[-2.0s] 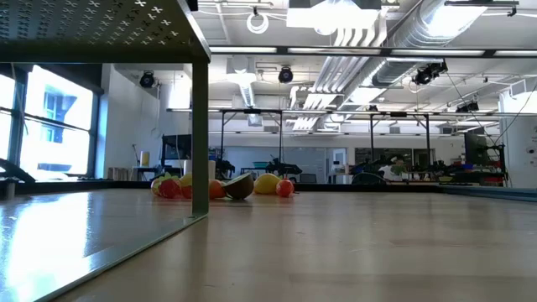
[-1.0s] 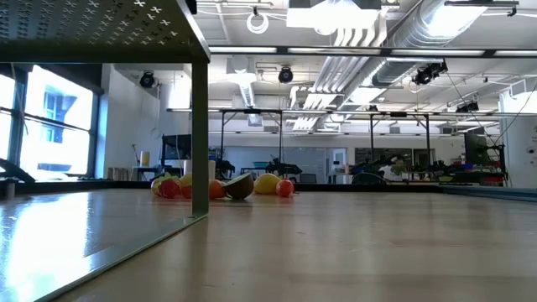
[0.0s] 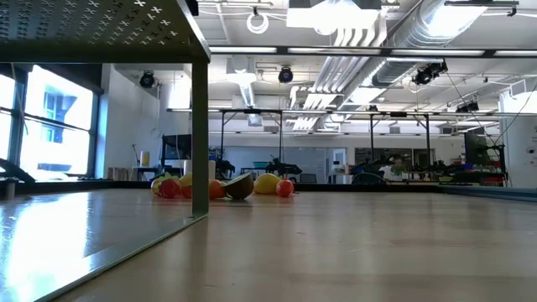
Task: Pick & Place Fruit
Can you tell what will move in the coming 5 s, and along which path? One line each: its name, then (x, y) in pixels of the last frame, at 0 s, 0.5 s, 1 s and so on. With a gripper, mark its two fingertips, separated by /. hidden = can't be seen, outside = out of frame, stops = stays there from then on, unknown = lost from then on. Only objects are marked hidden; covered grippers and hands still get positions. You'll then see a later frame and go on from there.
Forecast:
robot's right gripper: outside outside outside outside outside outside (338, 12)/(337, 26) (332, 7)/(334, 26) (311, 29)/(317, 48) (304, 39)/(310, 56) (300, 39)/(306, 56)

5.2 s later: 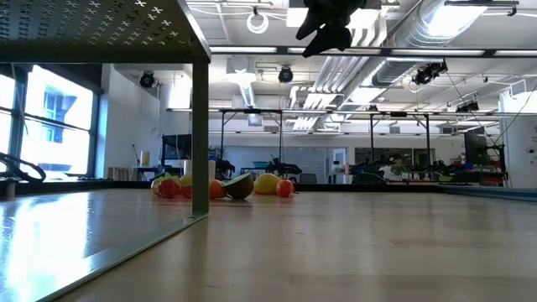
robot's right gripper: (299, 38)/(305, 55) (299, 38)/(305, 55) (299, 38)/(305, 55) (299, 38)/(305, 55) (299, 38)/(305, 55) (304, 38)/(307, 55) (308, 39)/(308, 55) (303, 58)/(302, 70) (303, 87)/(303, 97) (299, 101)/(298, 112) (291, 116)/(289, 123)

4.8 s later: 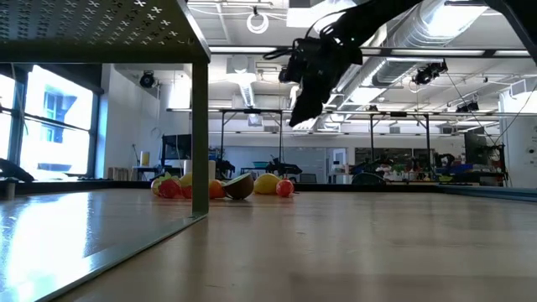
robot's left gripper: outside outside (218, 7)/(218, 4) outside outside (181, 8)/(182, 6) stops
robot's right gripper: (295, 114)/(293, 123) (292, 120)/(292, 126) (293, 152)/(294, 157) (303, 163)/(305, 167) (304, 166)/(303, 166) (298, 163)/(293, 164) (291, 173)/(285, 174) (288, 183)/(284, 183) (287, 187)/(285, 187) (288, 187)/(286, 187) (292, 168)/(290, 168)

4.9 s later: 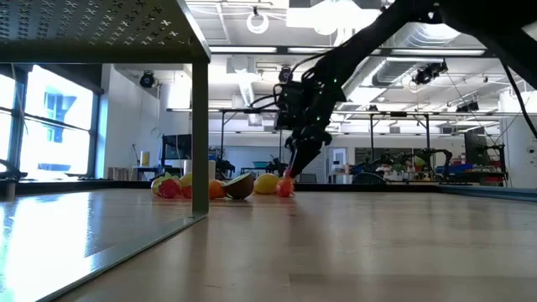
small orange-pink fruit: (289, 175) (284, 124) (273, 54) hidden hidden hidden hidden hidden hidden hidden hidden
robot's left gripper: (182, 5)/(182, 3) (183, 8)/(184, 4) (200, 18)/(204, 2) (227, 4)/outside outside outside outside outside outside outside outside
robot's right gripper: (292, 175)/(290, 175) (285, 126)/(284, 128) (272, 57)/(271, 60) outside outside outside outside outside outside stops

